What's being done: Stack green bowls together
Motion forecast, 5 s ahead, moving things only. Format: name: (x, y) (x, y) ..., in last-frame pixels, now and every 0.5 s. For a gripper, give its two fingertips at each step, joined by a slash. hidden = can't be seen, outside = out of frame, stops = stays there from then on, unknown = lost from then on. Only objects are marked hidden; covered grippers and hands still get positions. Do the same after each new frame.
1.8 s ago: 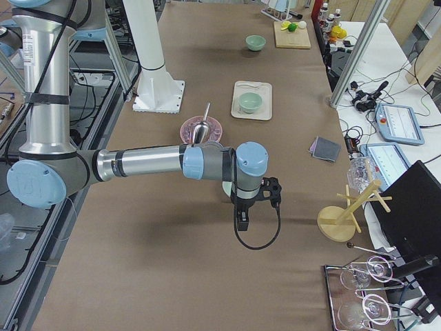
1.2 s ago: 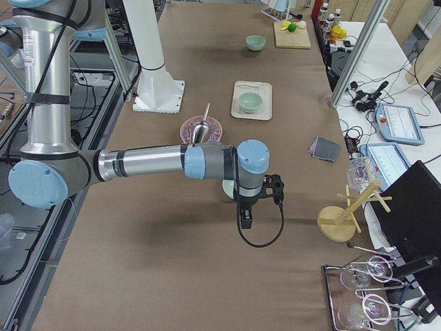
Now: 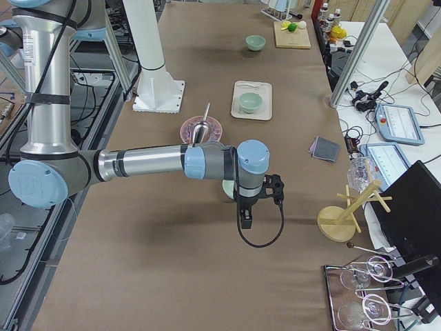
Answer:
green bowl: (256, 43) (256, 43) (256, 43) (256, 43) (256, 43) (256, 43) (257, 40) (259, 36) (263, 43) (269, 52) (273, 61)
robot's left gripper: outside/(252, 1) outside/(253, 1) (259, 7)/(258, 12) (261, 29)/(260, 34) (261, 34)/(260, 39) (260, 39)/(260, 41) (256, 40)/(256, 40) (257, 34)/(257, 34) (267, 36)/(267, 36) (270, 50)/(270, 50) (270, 56)/(271, 57)
robot's right gripper: (242, 201)/(244, 225) (242, 201)/(244, 225) (242, 201)/(244, 225) (241, 199)/(244, 223) (242, 198)/(244, 222) (242, 197)/(244, 221) (243, 196)/(245, 220) (251, 187)/(252, 211) (255, 173)/(256, 193) (252, 179)/(253, 198) (244, 184)/(245, 203)

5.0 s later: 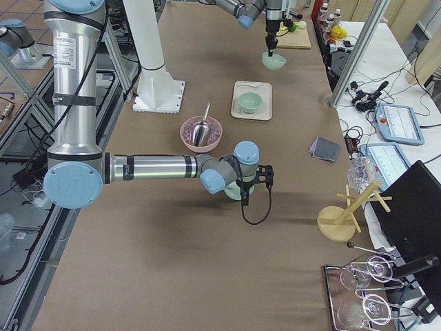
green bowl: (274, 61) (272, 64) (271, 67) (267, 72) (259, 79) (254, 86) (251, 92) (250, 95) (253, 94) (255, 95) (256, 96)
robot's left gripper: (270, 56)/(270, 56) (270, 57)/(271, 58) (268, 63)/(268, 63) (267, 65)/(267, 65) (257, 74)/(258, 74) (250, 83)/(250, 84) (246, 89)/(247, 90) (248, 89)/(248, 90) (251, 89)/(251, 89) stops
robot's right gripper: (245, 184)/(245, 203) (241, 188)/(241, 203) (240, 196)/(240, 198) (239, 195)/(239, 196) (245, 182)/(245, 183) (250, 177)/(250, 178) (251, 174)/(251, 175) stops

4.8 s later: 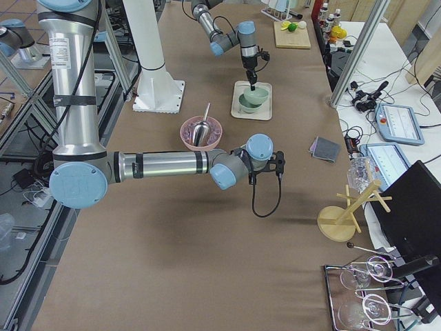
robot's left gripper: (254, 90)/(254, 91) (253, 90)/(253, 90) (252, 90)/(252, 90) (252, 91)/(252, 91) (248, 88)/(251, 92) (251, 77)/(255, 80) (254, 62)/(257, 66) (258, 54)/(261, 57) stops
robot's right gripper: (252, 173)/(252, 174) (252, 174)/(252, 174) (252, 174)/(252, 174) (252, 174)/(252, 174) (252, 172)/(252, 173) (259, 152)/(259, 153) (265, 123)/(265, 124) (258, 105)/(258, 106) (253, 101)/(253, 102) (249, 103)/(249, 103) (249, 104)/(249, 105)

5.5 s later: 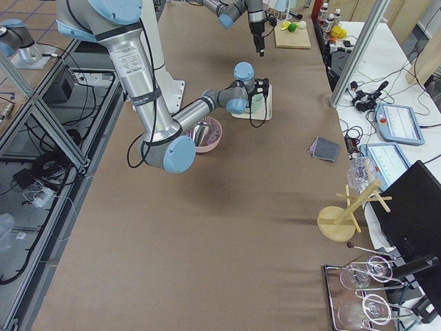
robot's left gripper: (259, 53)/(262, 57) (259, 53)/(262, 57) (261, 51)/(264, 55) (268, 32)/(270, 36) (265, 8)/(265, 16) outside outside outside outside outside outside
robot's right gripper: (250, 100)/(250, 105) (252, 89)/(251, 105) (263, 93)/(261, 109) (277, 125)/(279, 141) (273, 171)/(280, 186) (255, 203)/(263, 224) (227, 220)/(230, 245) (227, 218)/(229, 244) (233, 215)/(236, 240) (235, 214)/(237, 239) (236, 211)/(238, 237)

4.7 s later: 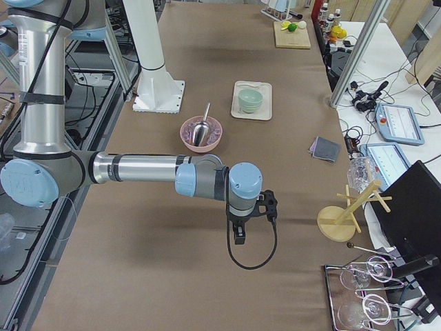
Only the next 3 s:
robot's right gripper: (235, 213)/(238, 238) (236, 211)/(239, 236) (239, 209)/(241, 234) (242, 205)/(243, 230) (243, 203)/(245, 227) stops

